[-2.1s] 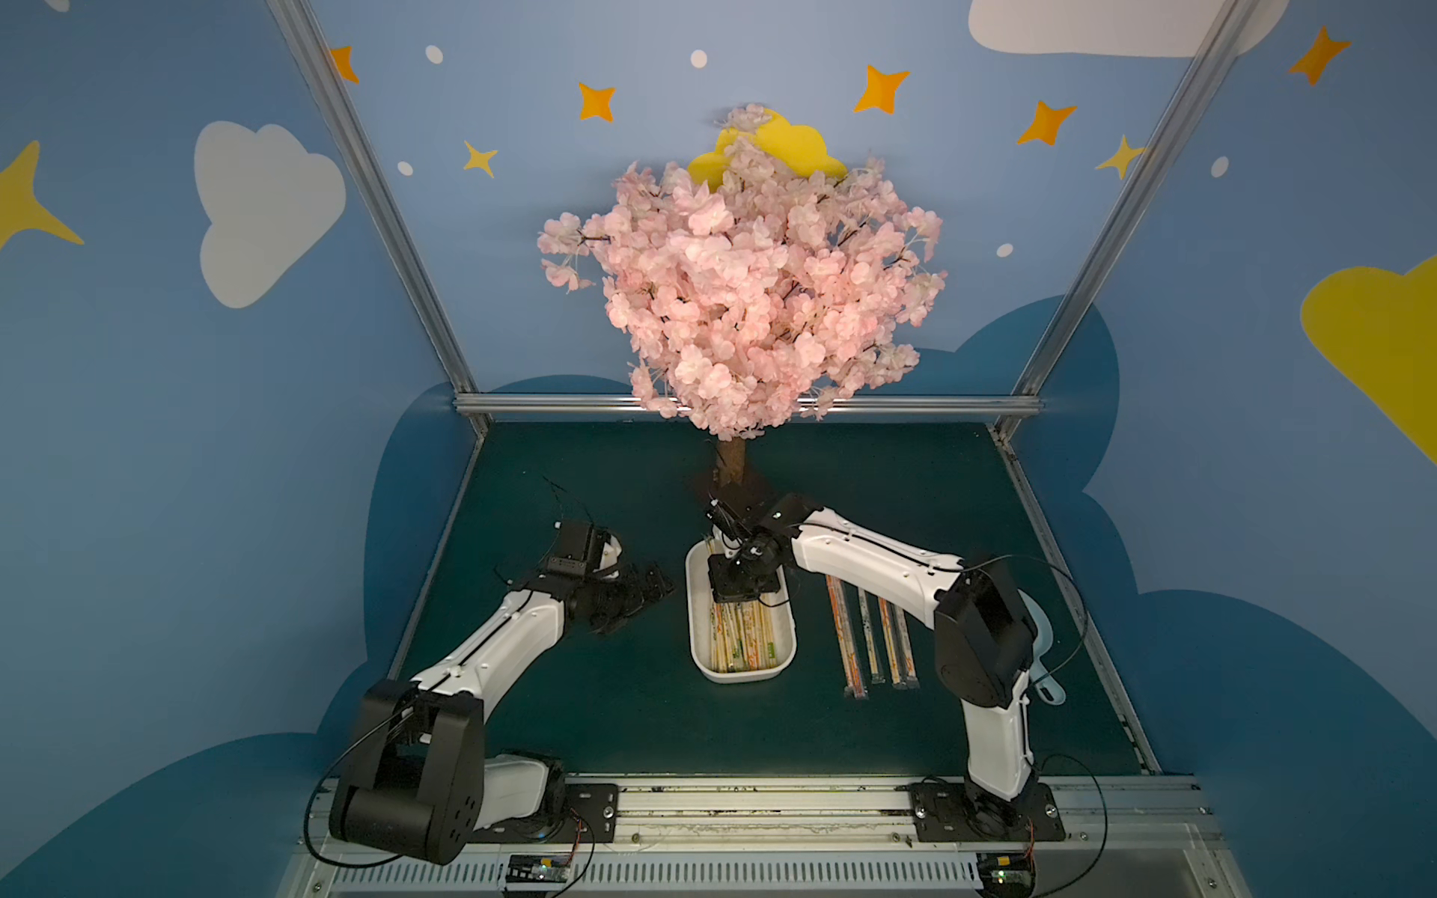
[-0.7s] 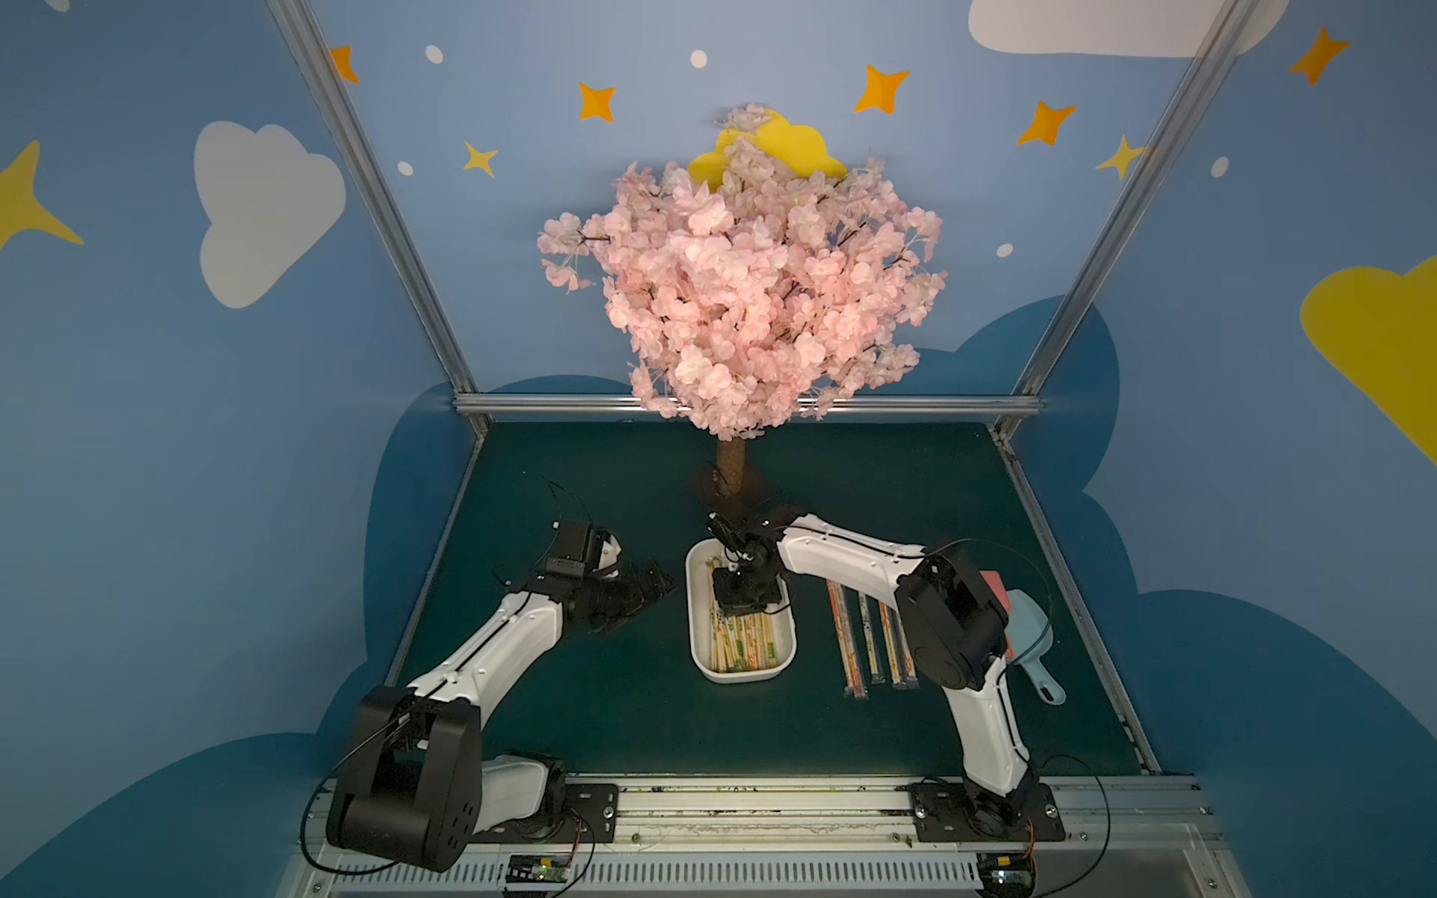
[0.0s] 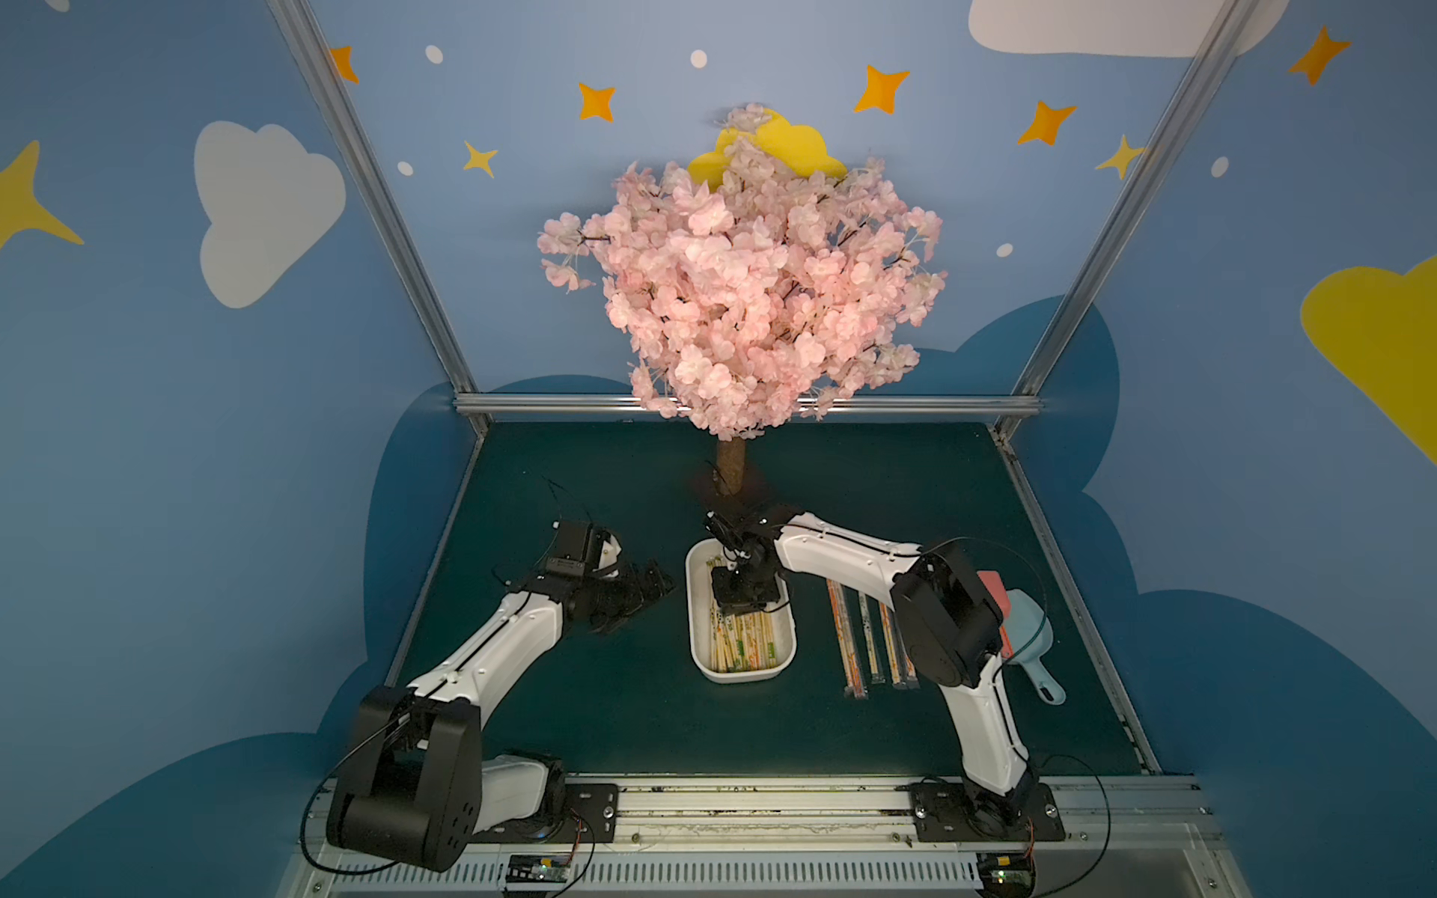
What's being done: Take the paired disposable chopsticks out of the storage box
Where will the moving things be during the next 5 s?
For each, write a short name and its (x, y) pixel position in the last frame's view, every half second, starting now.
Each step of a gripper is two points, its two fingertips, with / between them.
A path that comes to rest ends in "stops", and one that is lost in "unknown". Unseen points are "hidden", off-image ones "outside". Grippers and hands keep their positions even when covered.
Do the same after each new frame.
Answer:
wrapped chopstick pair with green print: (746, 611) (746, 611) (746, 611) (748, 607) (766, 598) (799, 598) (816, 611) (819, 624) stops
right gripper: (732, 615)/(741, 613) (732, 606)/(748, 603) (735, 613)/(749, 611) (742, 612)/(749, 609) (763, 600)/(770, 599) (796, 598)/(802, 598) (811, 611)/(819, 611) (811, 619)/(822, 617) (785, 615)/(802, 613) (750, 599)/(768, 597) (734, 602)/(752, 600)

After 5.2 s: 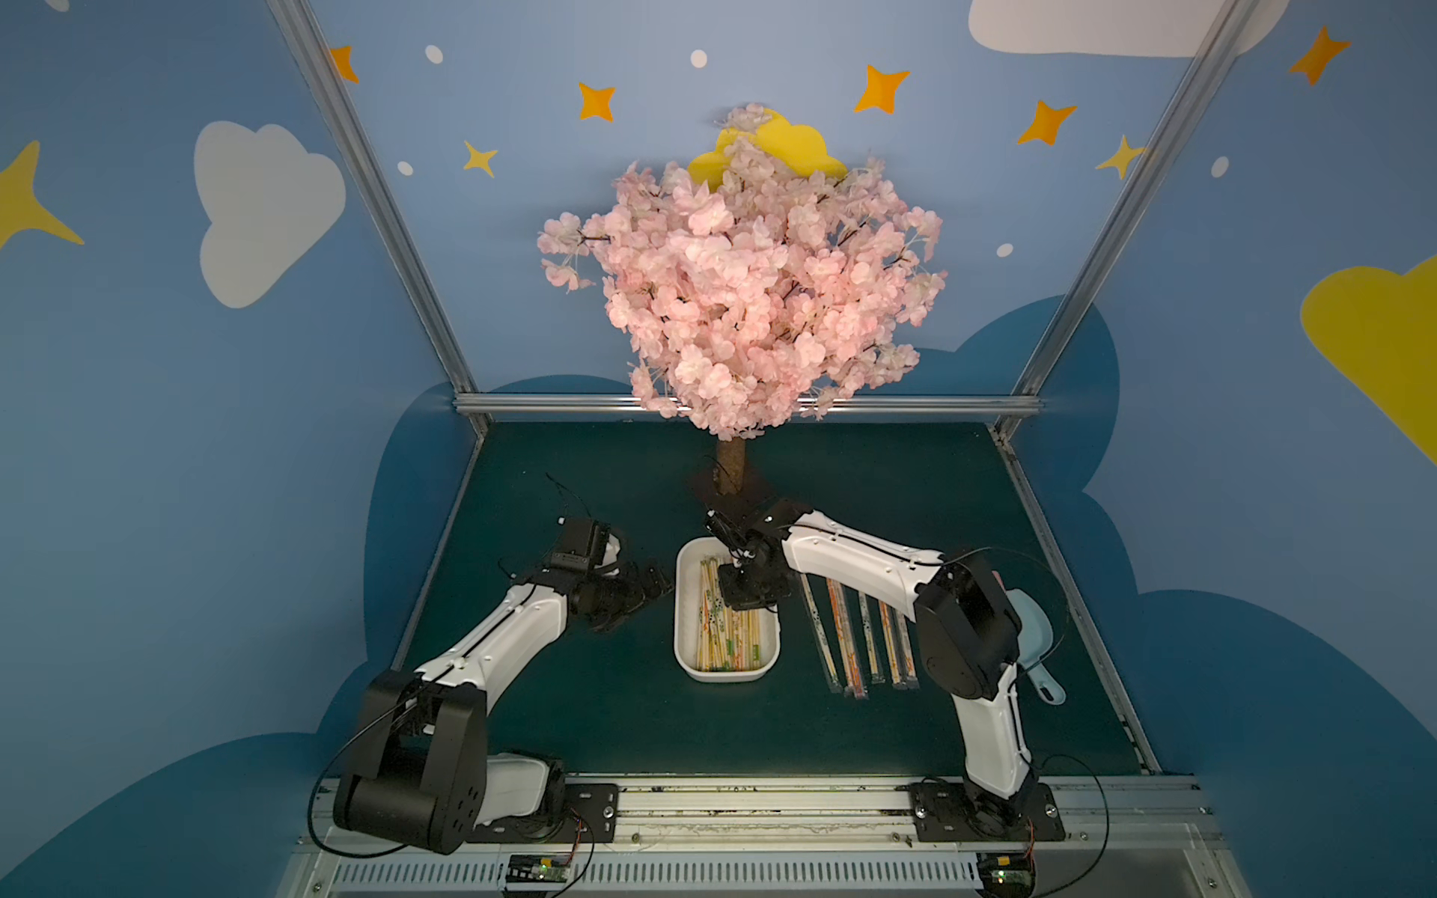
clear-wrapped chopstick pair: (743, 615) (743, 615) (743, 615) (754, 599) (771, 605) (788, 618) (802, 629) stops
right gripper: (732, 608)/(750, 606) (732, 617)/(750, 615) (738, 617)/(746, 615) (749, 598)/(756, 597) (765, 603)/(773, 602) (782, 616)/(792, 614) (790, 624)/(803, 622) (767, 611)/(785, 609) (739, 593)/(757, 590) (723, 589)/(741, 586) (718, 599)/(736, 597)

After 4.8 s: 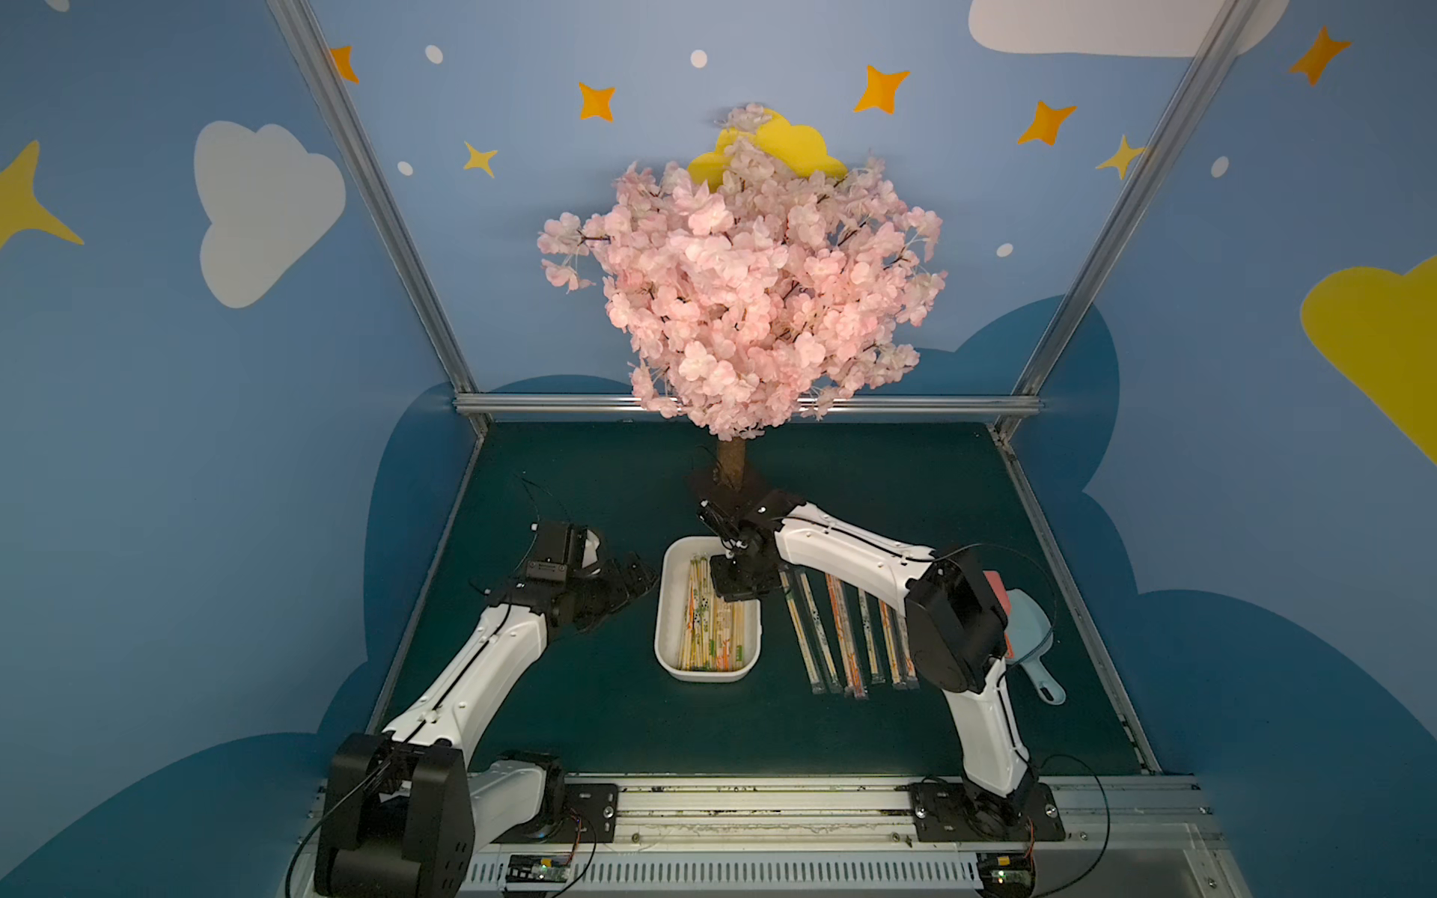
clear-wrapped chopstick pair: (710, 613) (710, 613) (710, 613) (710, 613) (715, 610) (740, 596) (771, 598) (783, 616) stops
right gripper: (723, 599)/(741, 597) (710, 599)/(727, 597) (701, 612)/(719, 610) (701, 619)/(715, 616) (710, 616)/(717, 614) (737, 599)/(744, 599) (769, 600)/(776, 600) (779, 617)/(788, 616) (774, 621)/(788, 619) (745, 609)/(763, 609) (728, 595)/(746, 595)

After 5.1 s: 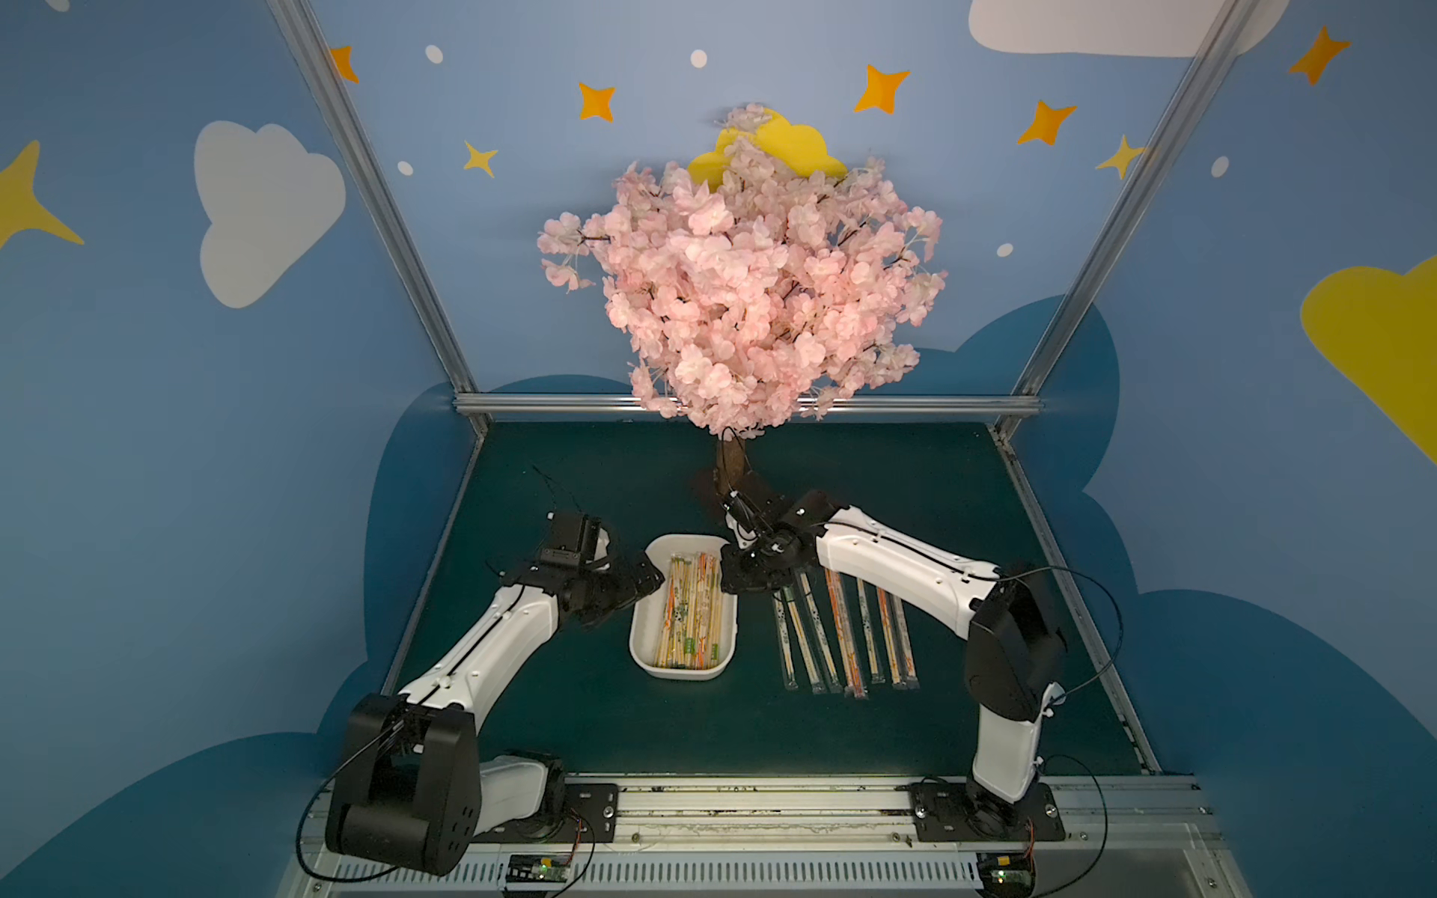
right gripper: (725, 593)/(743, 593) (680, 604)/(698, 602) (673, 610)/(691, 607) (672, 612)/(686, 610) (674, 607)/(683, 605) (677, 596)/(689, 594) (681, 601)/(699, 598) (684, 607)/(702, 605) (688, 614)/(699, 612) (689, 612)/(697, 609) (698, 602)/(705, 601)

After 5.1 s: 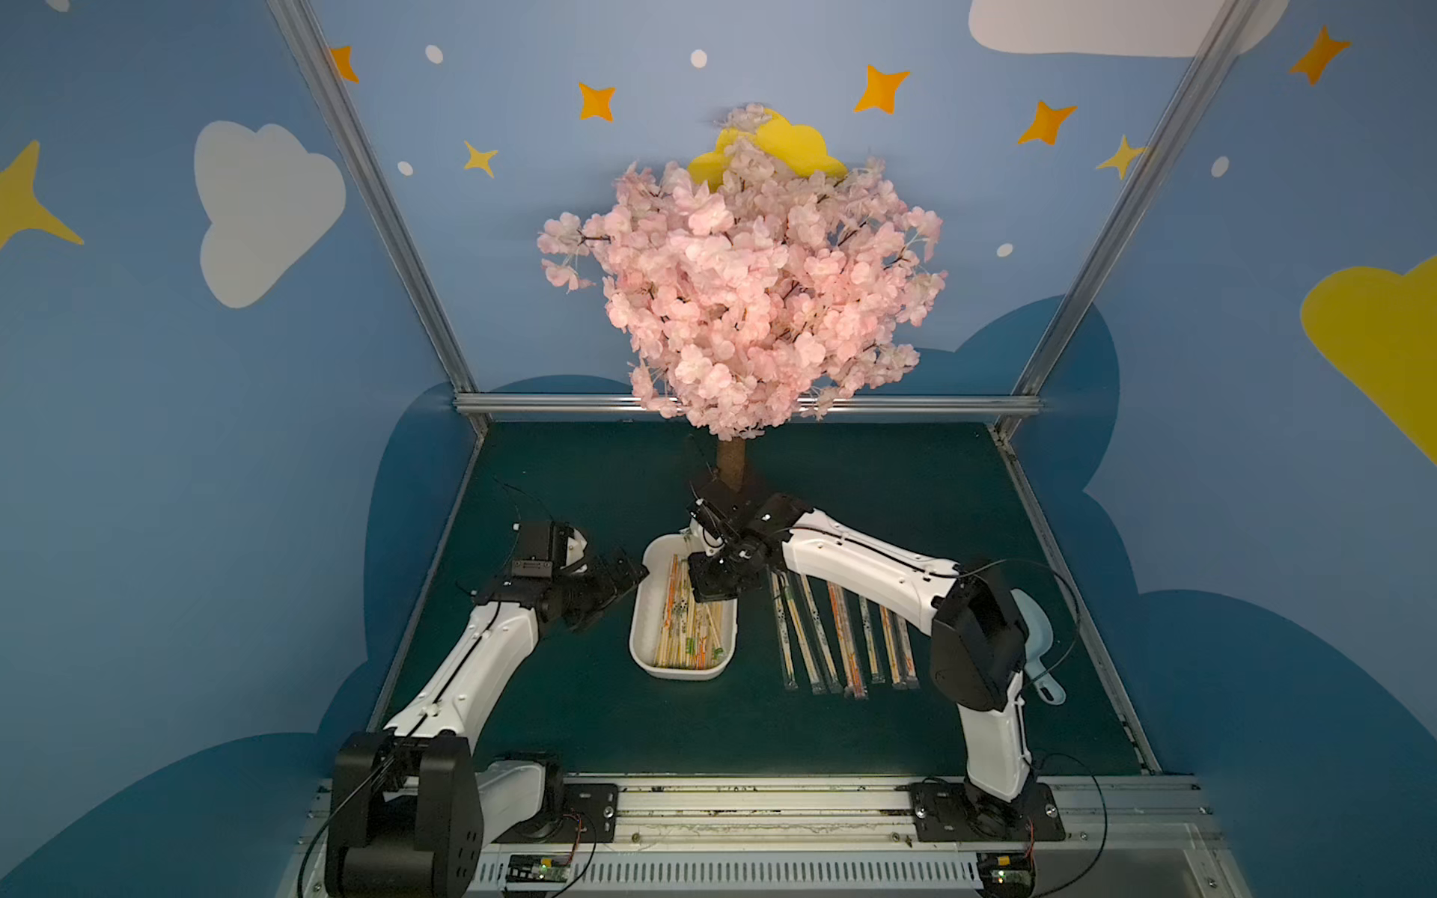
white storage box: (685, 606) (685, 606) (685, 606) (685, 606) (679, 606) (666, 605) (652, 604) stops
clear-wrapped chopstick pair: (705, 597) (790, 604) (807, 623) (785, 630) (770, 634) stops
left gripper: (647, 572)/(629, 550) (671, 581)/(647, 557) (680, 590)/(653, 561) (680, 590)/(653, 561) (676, 588)/(650, 558) (666, 581)/(640, 552) (655, 574)/(631, 545) (653, 579)/(633, 549) (650, 596)/(641, 567) (635, 603)/(635, 583) (631, 606)/(633, 588)
right gripper: (701, 599)/(707, 599) (786, 604)/(793, 604) (803, 623)/(809, 623) (780, 629)/(788, 629) (756, 628)/(766, 629) (732, 621)/(744, 624) (708, 614)/(723, 618) (701, 616)/(718, 621) (714, 618)/(727, 629) stops

